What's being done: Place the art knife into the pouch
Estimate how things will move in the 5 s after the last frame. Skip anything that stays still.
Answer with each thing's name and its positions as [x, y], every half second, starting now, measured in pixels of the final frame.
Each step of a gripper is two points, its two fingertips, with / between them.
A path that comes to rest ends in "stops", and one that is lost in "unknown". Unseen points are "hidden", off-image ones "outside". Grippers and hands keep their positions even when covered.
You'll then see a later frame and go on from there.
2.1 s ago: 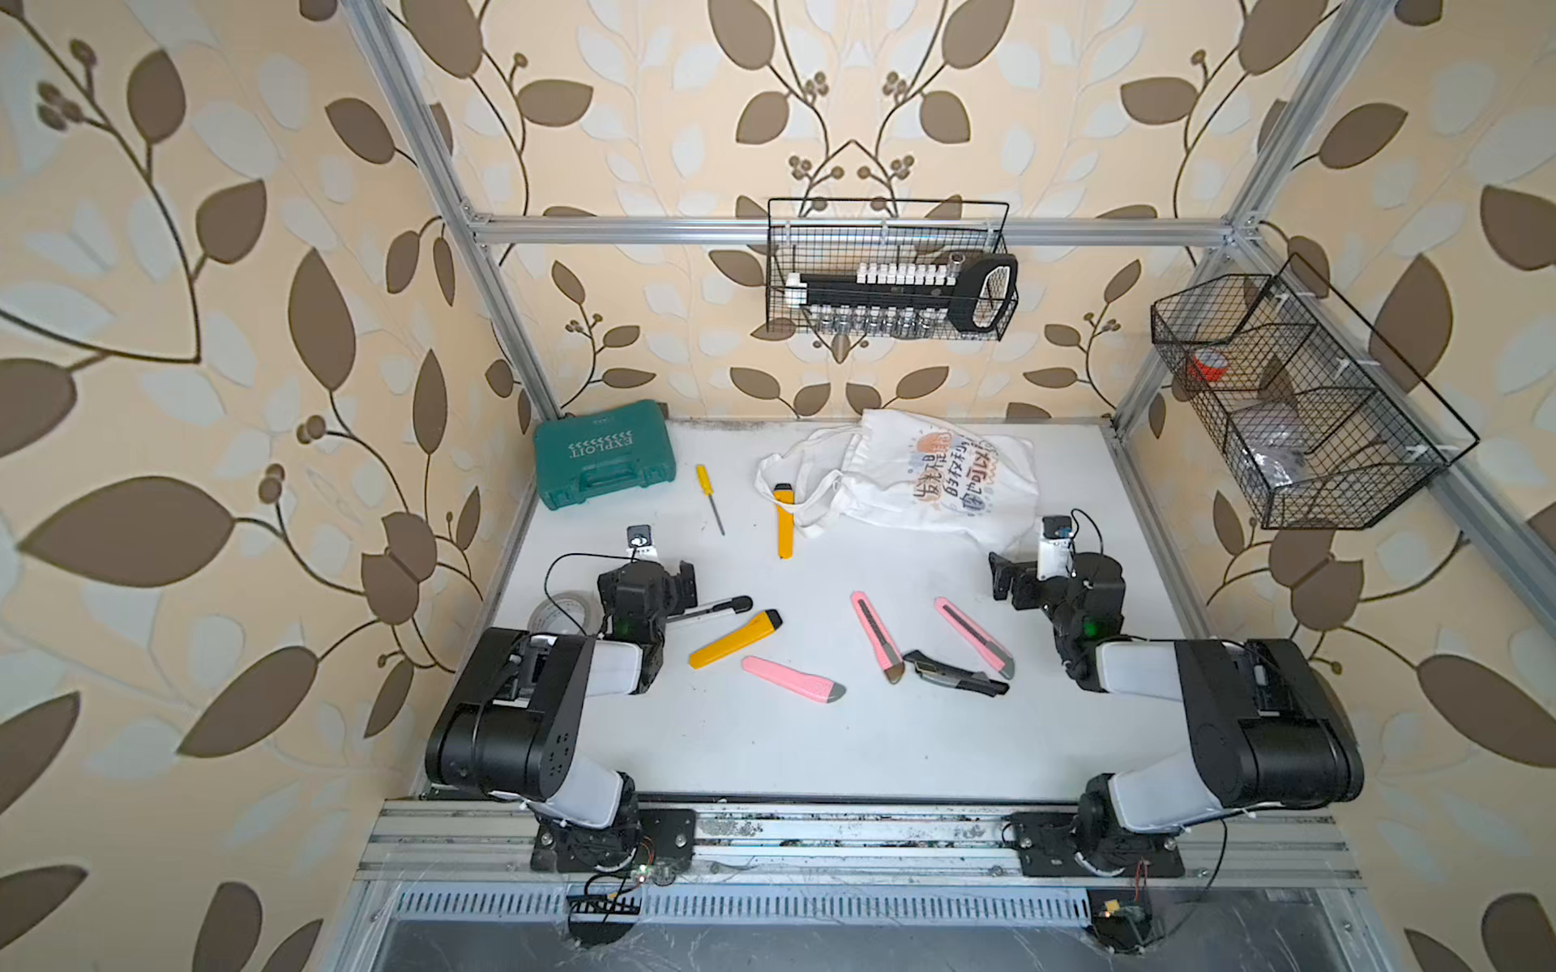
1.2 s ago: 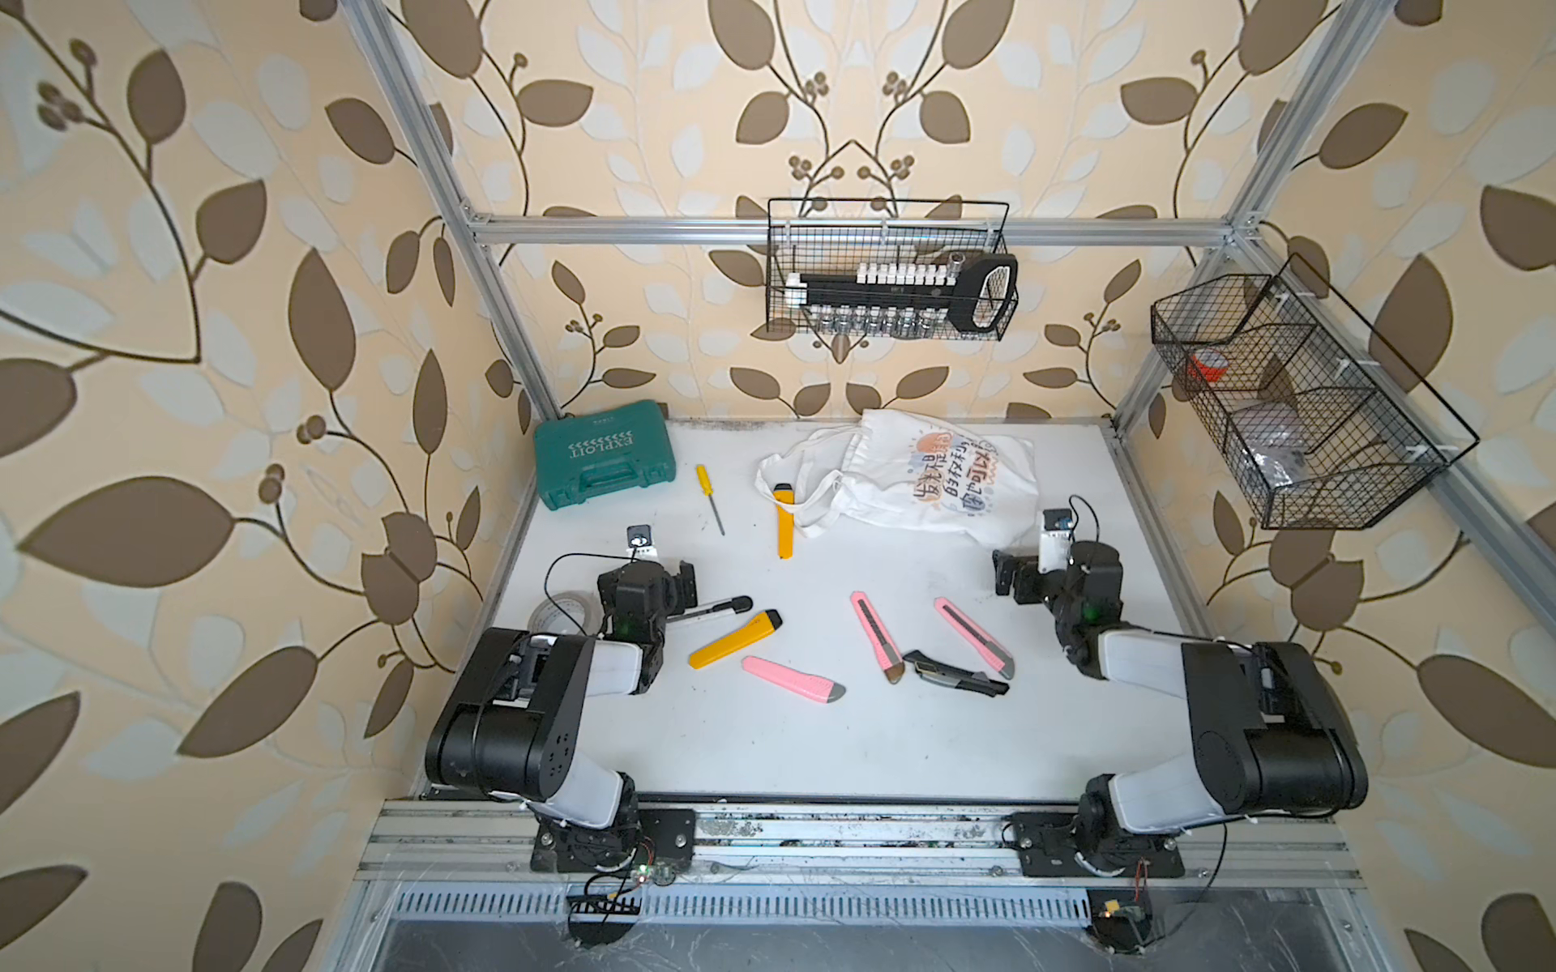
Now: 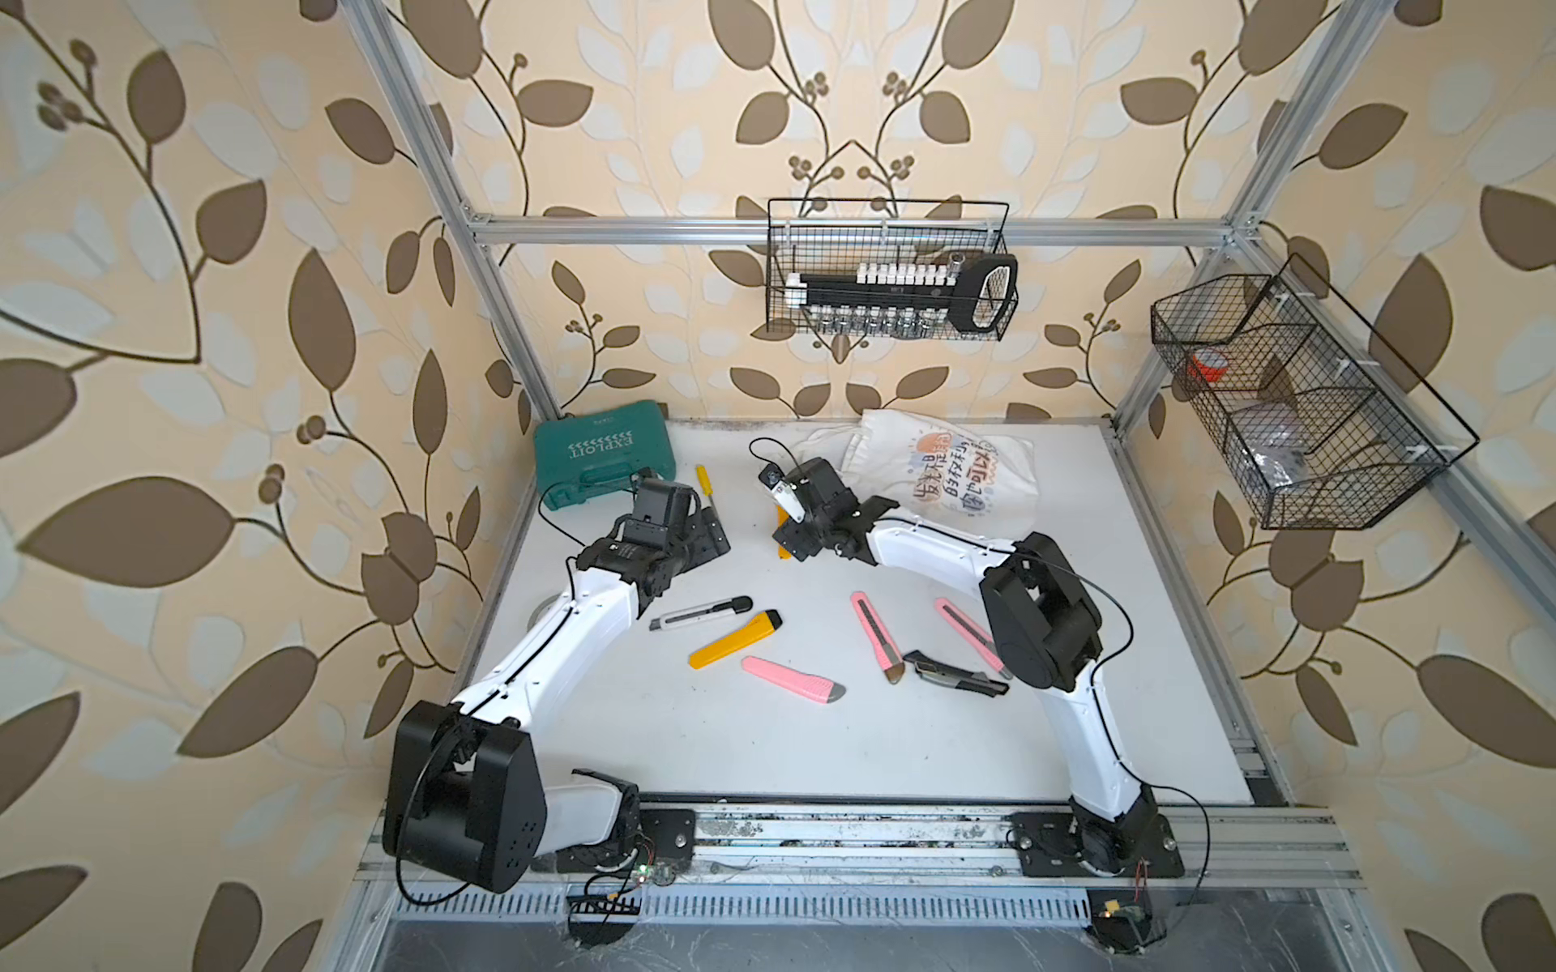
white cloth pouch: [914, 479] [914, 479] [914, 479] [914, 479] [915, 479] [912, 482] [931, 511] [975, 553] stops
robot's left gripper: [668, 554]/[717, 531] [673, 565]/[723, 542] [672, 574]/[720, 549] [676, 572]/[723, 547] [680, 572]/[727, 546] [682, 574]/[728, 549] [692, 574]/[737, 548] [741, 581]/[789, 564] [765, 588]/[815, 576] [843, 583]/[892, 583] [869, 565]/[902, 567]
robot's right gripper: [787, 531]/[820, 492] [759, 510]/[783, 482] [776, 485]/[792, 469] [776, 488]/[784, 479] [776, 502]/[777, 502] [780, 490]/[781, 490] [938, 415]/[939, 414] [1040, 522]/[1063, 532] [966, 485]/[1019, 491] [982, 485]/[1034, 490] [972, 508]/[1022, 512]

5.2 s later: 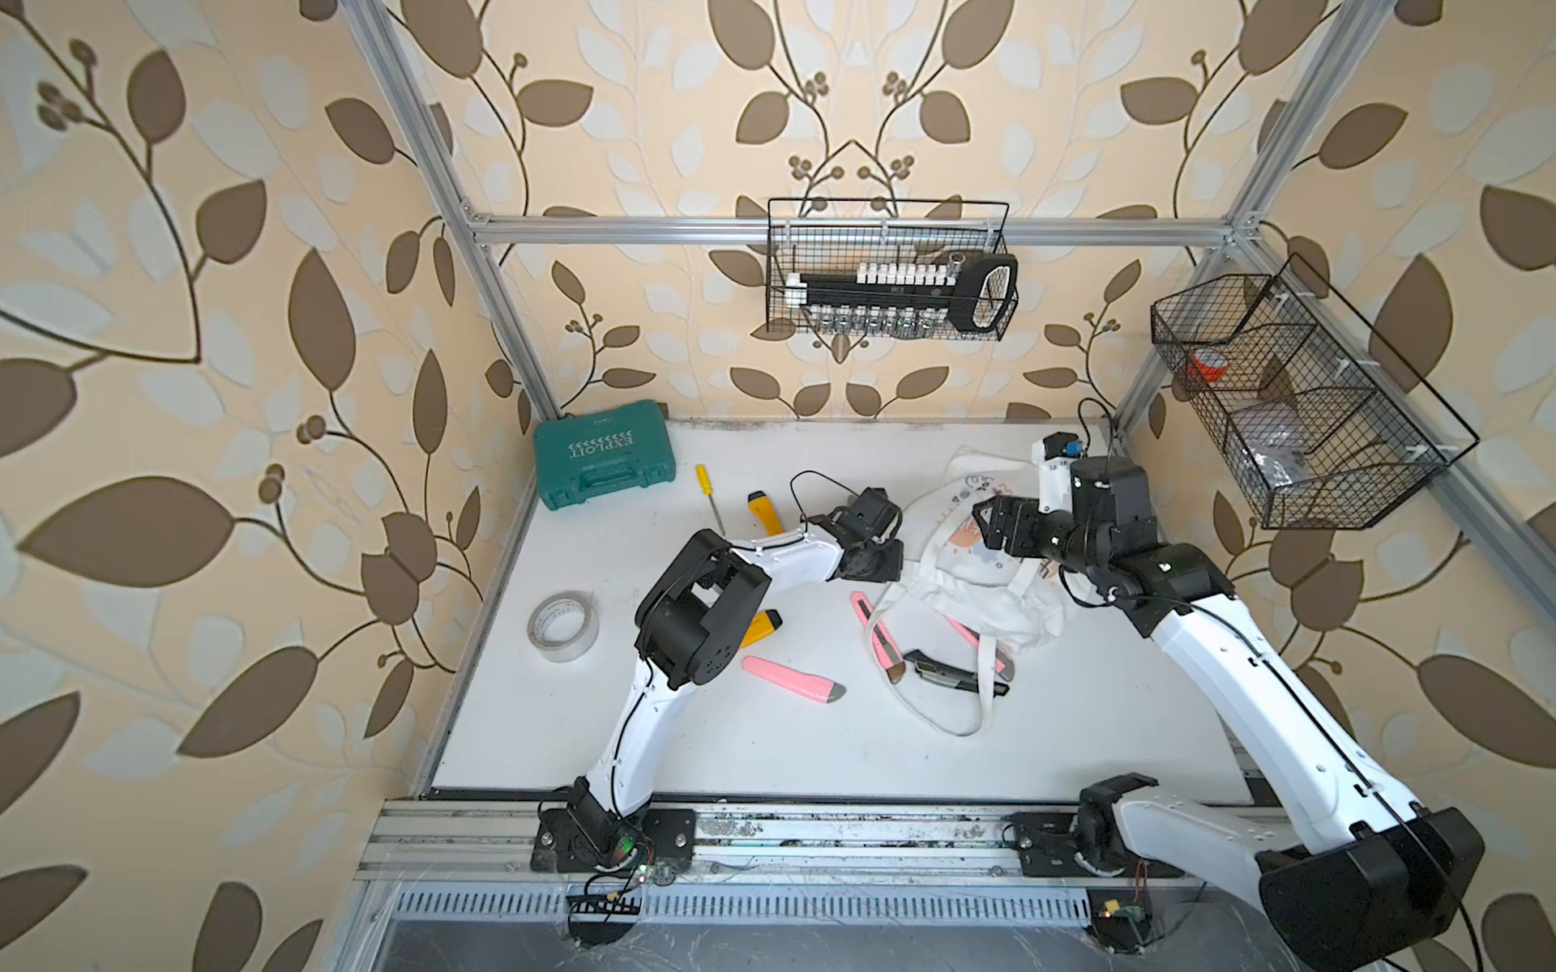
white cloth pouch: [982, 559] [985, 561] [950, 565] [919, 573] [917, 576] [905, 558] [920, 559] [923, 549] [922, 545] [925, 535] [846, 481]
robot's left gripper: [888, 568]/[890, 568] [904, 552]/[906, 552] [912, 493]/[914, 493] [874, 499]/[876, 499] [867, 501]/[869, 501] [817, 481]/[845, 473] [779, 496]/[815, 483] [821, 597]/[857, 590] [831, 612]/[866, 607] [877, 569]/[878, 568] [790, 401]/[791, 400]
robot's right gripper: [975, 510]/[1025, 514] [987, 509]/[1039, 513] [968, 512]/[1018, 514] [901, 548]/[948, 534] [917, 577]/[923, 575] [943, 523]/[944, 523] [956, 522]/[957, 522] [951, 503]/[952, 503] [941, 492]/[942, 493] [948, 490]/[949, 490] [941, 452]/[941, 452]

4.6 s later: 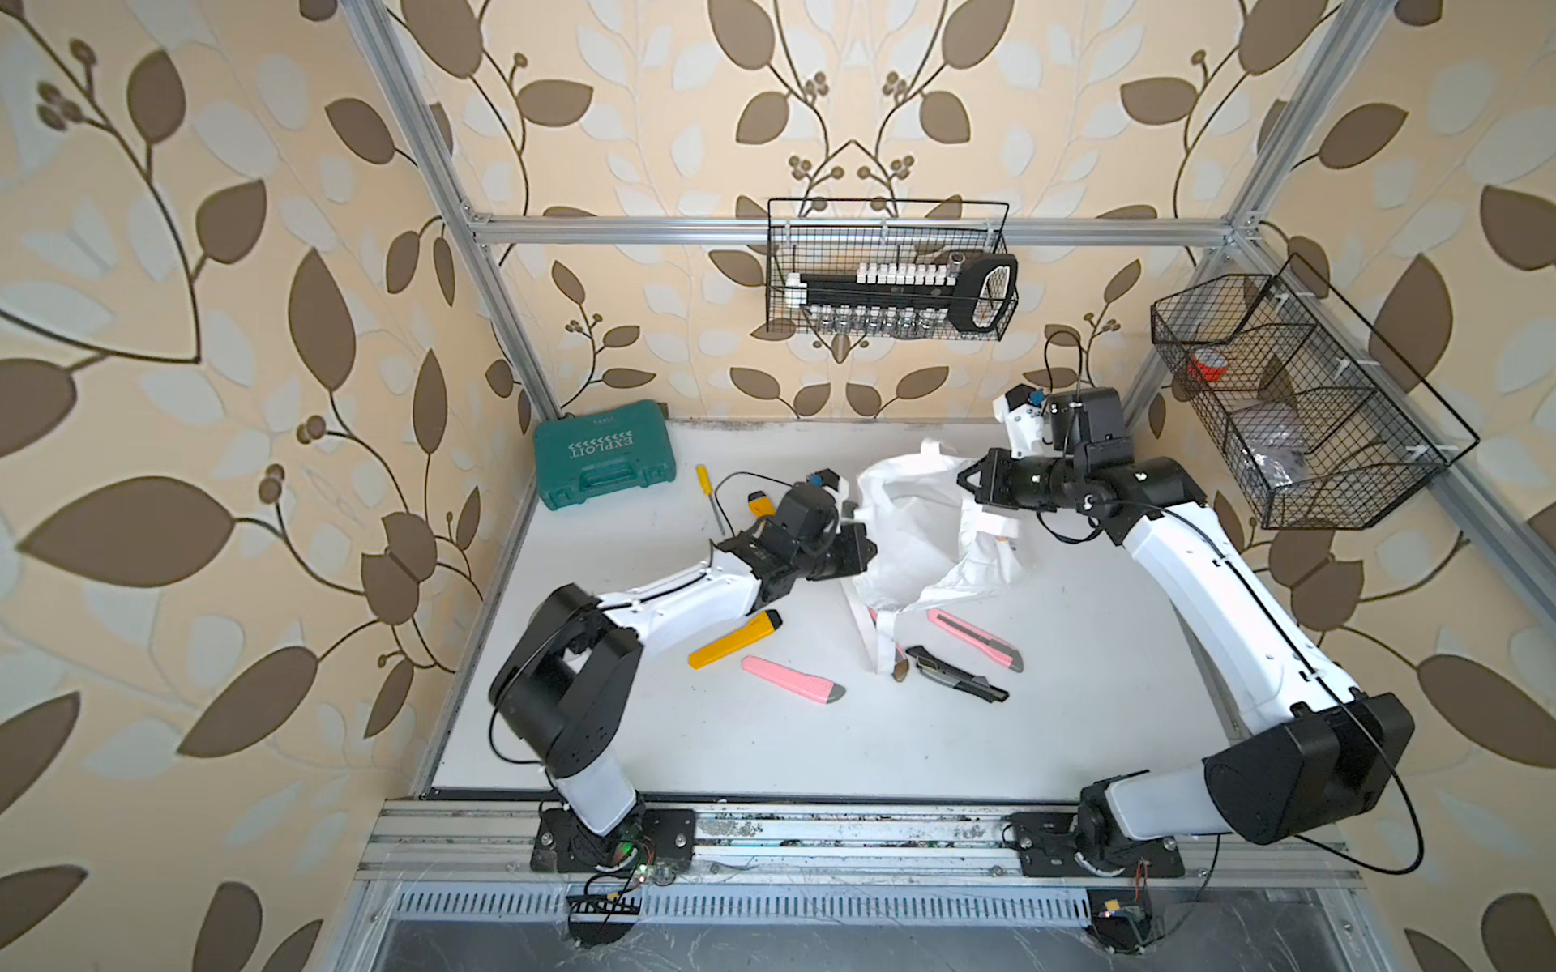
white cloth pouch: [926, 532] [824, 472] [819, 544] [807, 547] [805, 542] [810, 544] [810, 544] [816, 549] [823, 554] stops
pink art knife with dark slider: [875, 637] [875, 637] [875, 637] [875, 637] [875, 637] [876, 637] [893, 643] [883, 600] [869, 550] [856, 504] [855, 520]
robot's left gripper: [871, 547]/[873, 547] [795, 408]/[796, 407] [787, 473]/[789, 472] [792, 482]/[793, 481] [793, 476]/[794, 475] [794, 480]/[794, 479] [794, 481]/[795, 480] [794, 485]/[795, 484] [811, 496]/[812, 495] stops
robot's right gripper: [958, 479]/[959, 479] [926, 465]/[927, 466] [948, 514]/[992, 515] [881, 646]/[911, 629] [863, 643]/[888, 627] [864, 628]/[879, 618] [876, 632]/[887, 625] [907, 612]/[920, 605] [853, 543]/[866, 536] [840, 492]/[852, 487] [839, 515]/[869, 499]

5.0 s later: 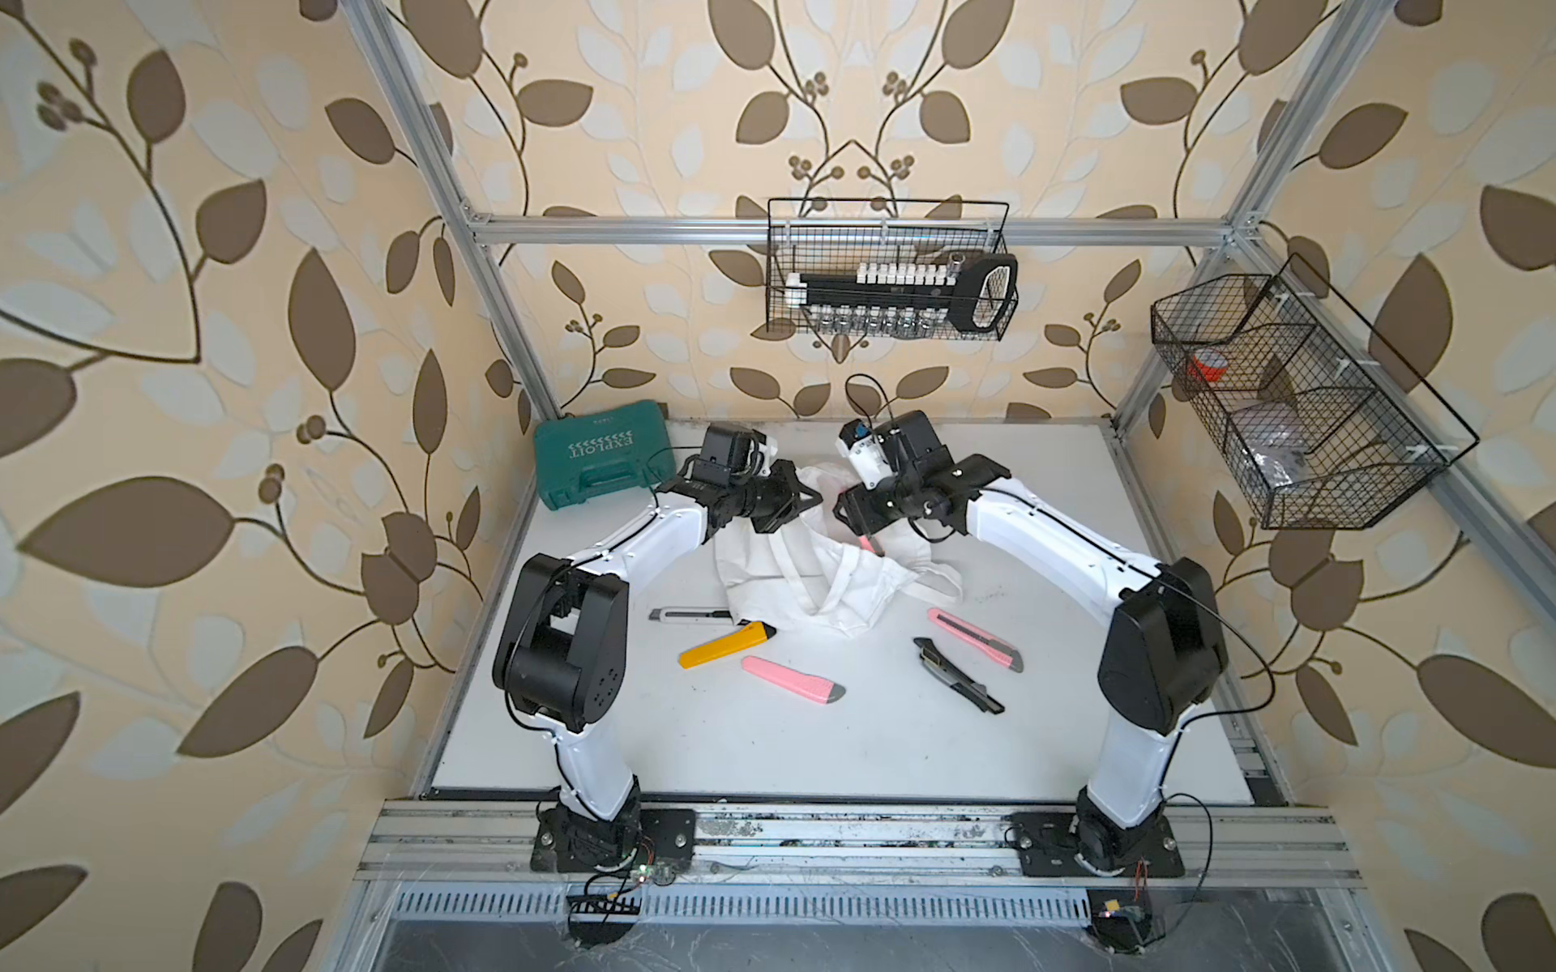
black art knife: [958, 678] [958, 678] [958, 678] [958, 678] [953, 687] [938, 657] [891, 558] [854, 517] [839, 522] stops
robot's right gripper: [836, 512]/[864, 497] [916, 497]/[956, 487] [934, 618]/[974, 614] [922, 674]/[961, 663] [931, 683]/[949, 677] [919, 655]/[938, 648] [859, 538]/[877, 531] [835, 484]/[851, 476] [832, 512]/[862, 496] [859, 599]/[887, 574] [806, 712]/[825, 679]

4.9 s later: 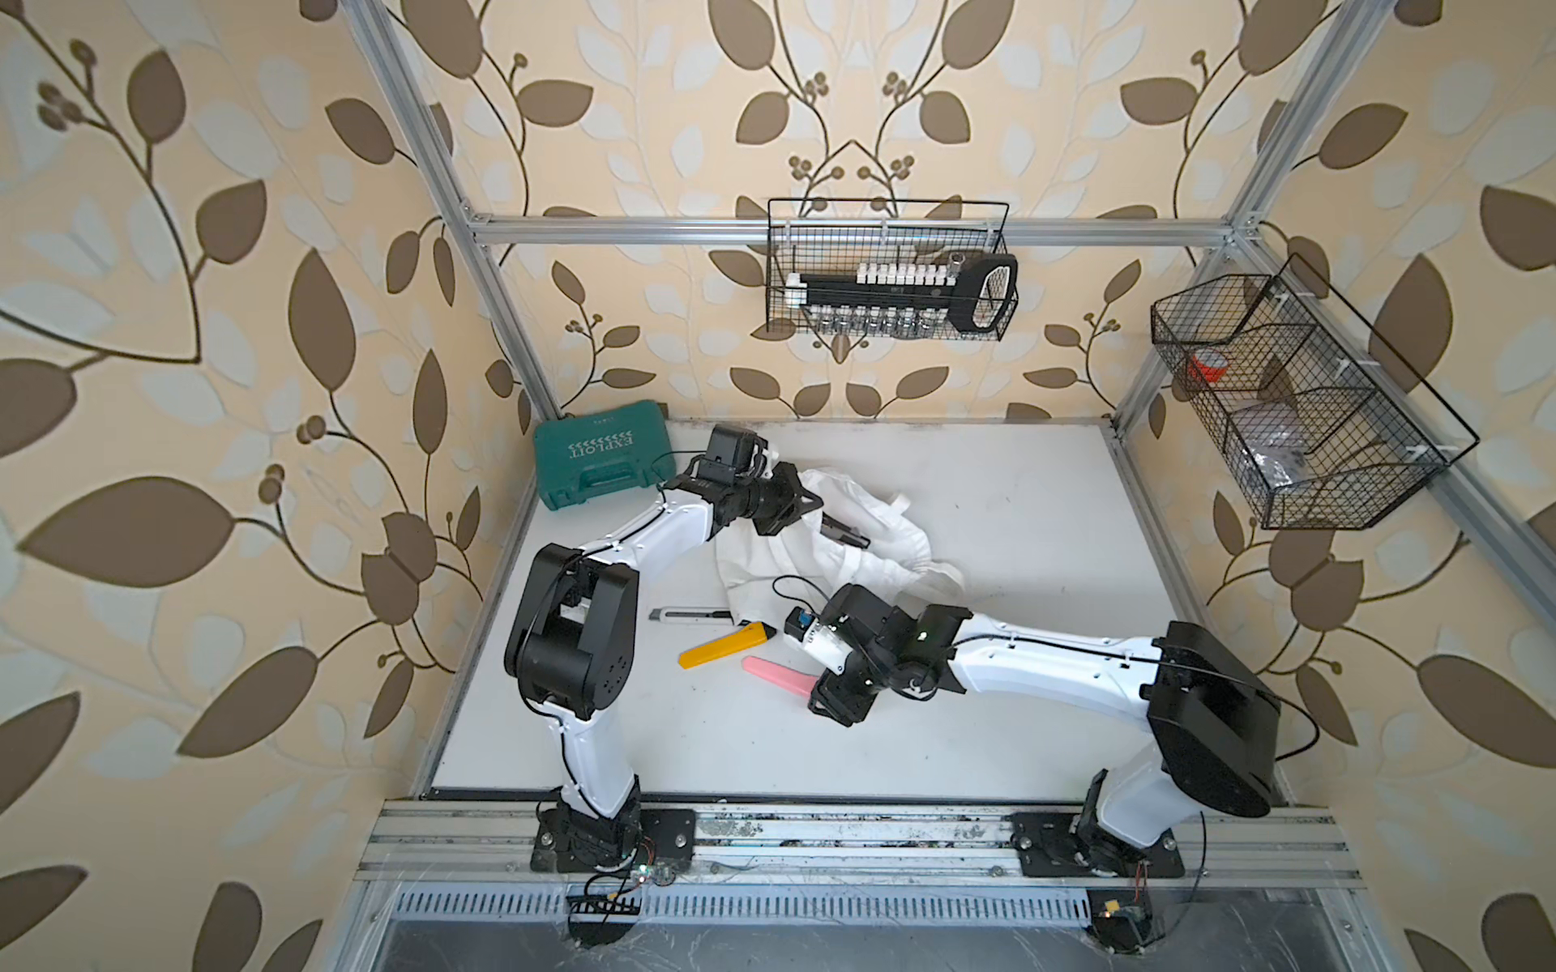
plain pink art knife with grey tip: [793, 680] [793, 680] [793, 680] [805, 671] [853, 611] [878, 520] [855, 511] [848, 521] [850, 536] stops
robot's right gripper: [812, 708]/[831, 677] [782, 708]/[797, 674] [783, 696]/[793, 670] [796, 691]/[802, 675] [850, 616]/[860, 602] [880, 518]/[894, 509] [847, 519]/[859, 511] [843, 525]/[856, 517] [847, 543]/[880, 520] [817, 688]/[843, 649] [752, 716]/[764, 671]

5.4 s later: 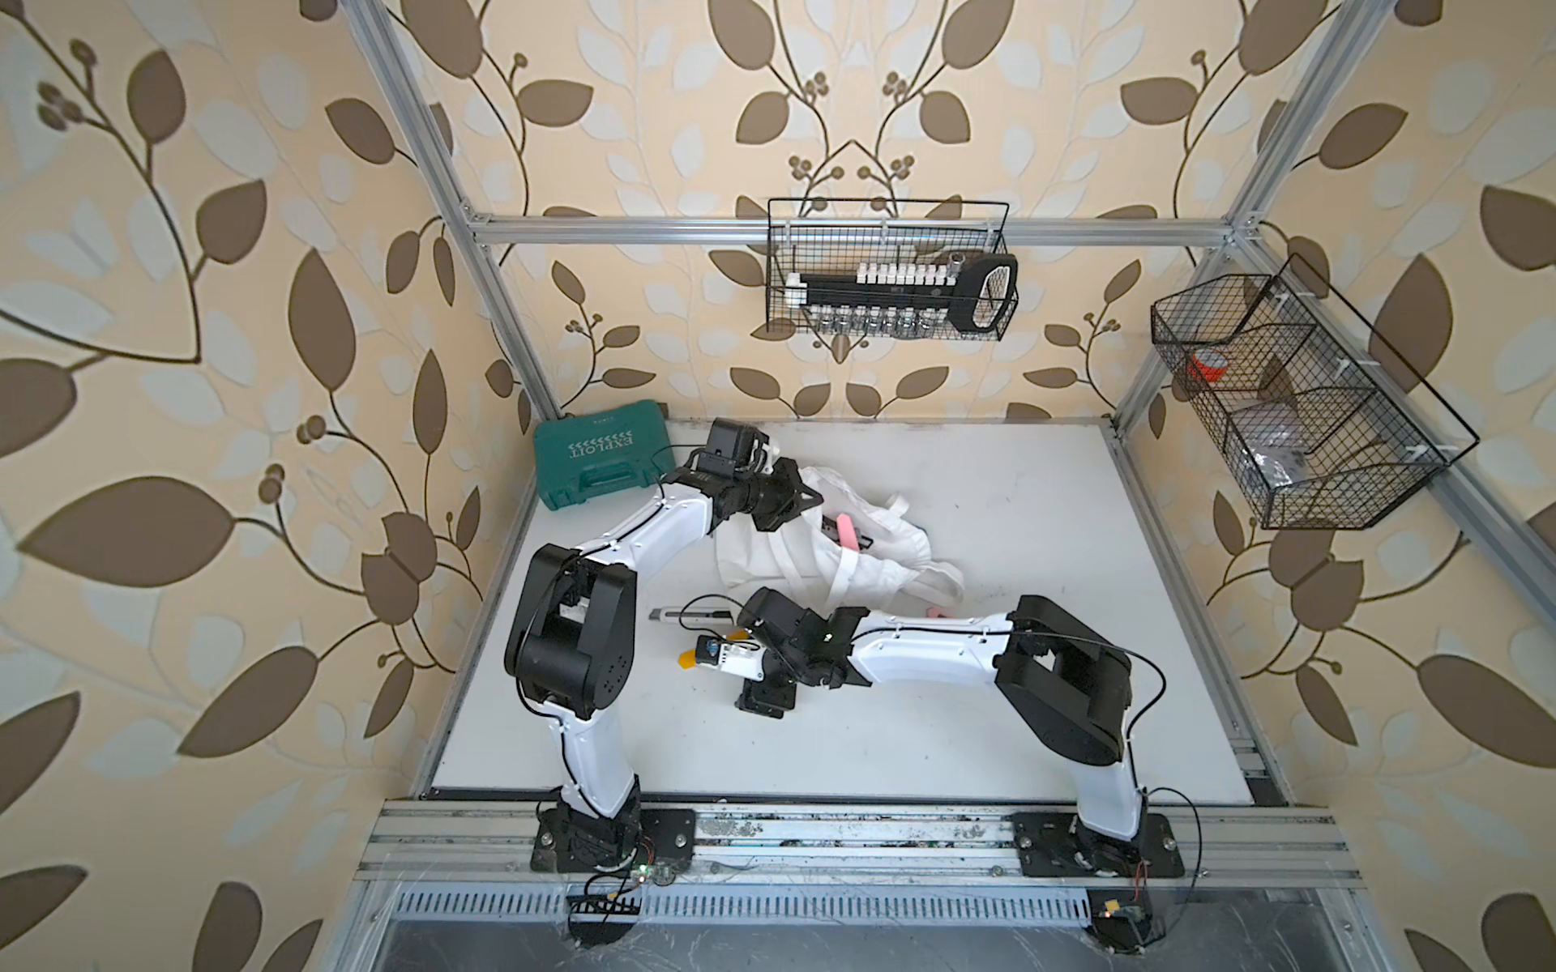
orange art knife with black tip: [727, 644] [727, 644] [728, 644] [731, 650] [734, 656] [735, 656] [737, 656] [791, 639] [848, 584] [878, 527] [866, 525]
robot's right gripper: [739, 704]/[746, 657] [732, 653]/[742, 608] [735, 665]/[743, 622] [759, 678]/[769, 640] [748, 676]/[759, 637] [727, 671]/[736, 635] [724, 664]/[727, 647] [791, 672]/[796, 657] [845, 589]/[855, 575] [868, 513]/[881, 504] [843, 521]/[855, 511]

